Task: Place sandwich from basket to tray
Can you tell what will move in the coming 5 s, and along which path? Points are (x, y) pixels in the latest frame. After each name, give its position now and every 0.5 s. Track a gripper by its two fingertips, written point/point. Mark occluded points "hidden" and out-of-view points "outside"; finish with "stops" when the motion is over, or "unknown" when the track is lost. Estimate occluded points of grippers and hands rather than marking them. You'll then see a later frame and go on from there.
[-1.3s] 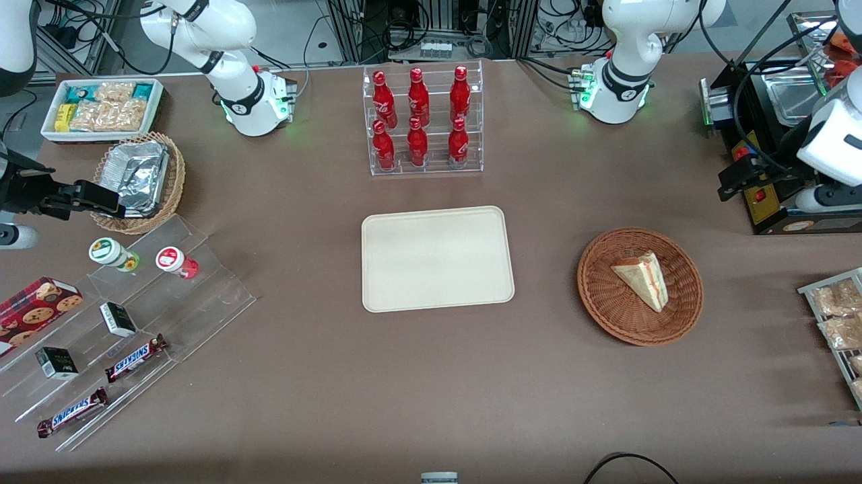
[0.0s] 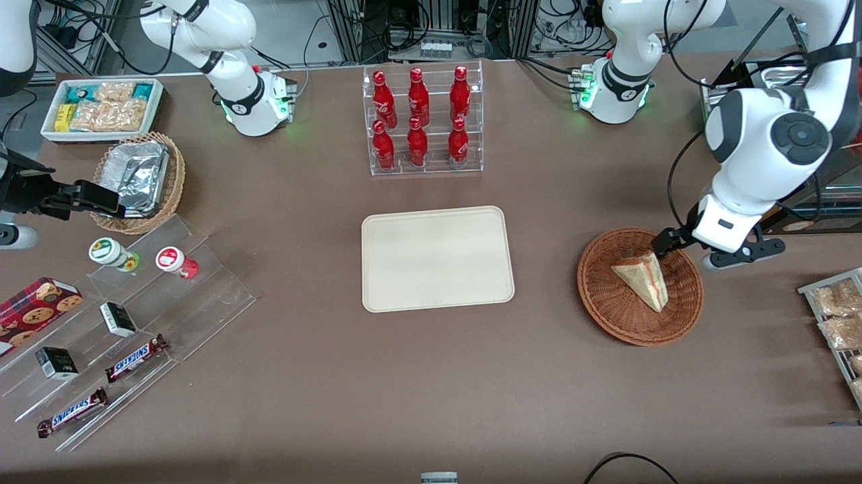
wrapped triangular sandwich: (644, 278) (644, 278) (644, 278) (644, 278) (644, 281) (644, 286) (589, 257) (496, 247) (444, 248) (434, 249) (434, 249)
gripper: (660, 256)/(700, 246) (651, 265)/(683, 248) (638, 274)/(668, 256) (630, 273)/(659, 256) (633, 272)/(650, 263) (641, 272)/(647, 269) (583, 237)/(590, 236) (479, 216)/(485, 215) (434, 231)/(440, 231) (430, 231)/(435, 231) (424, 233)/(446, 234)

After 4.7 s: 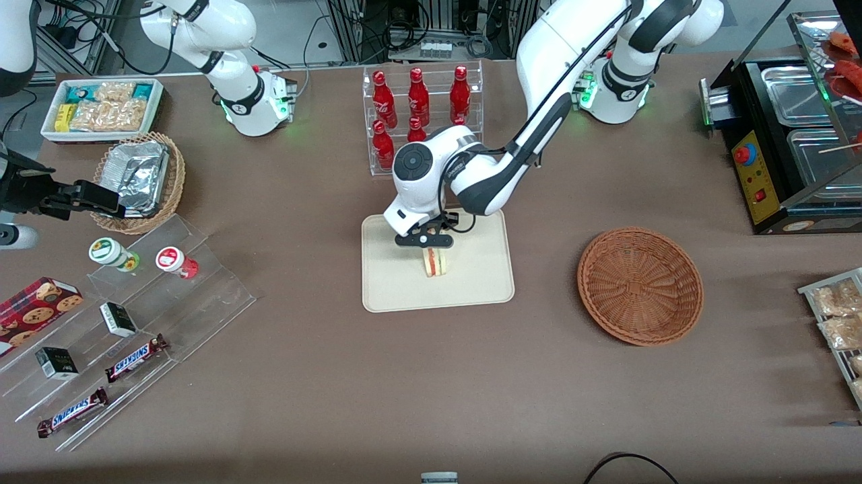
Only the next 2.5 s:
gripper: (429, 232)/(437, 232) (421, 234)/(453, 233) (454, 224)/(497, 216) (543, 203)/(593, 193) (621, 195)/(676, 190) (705, 191)/(763, 191)

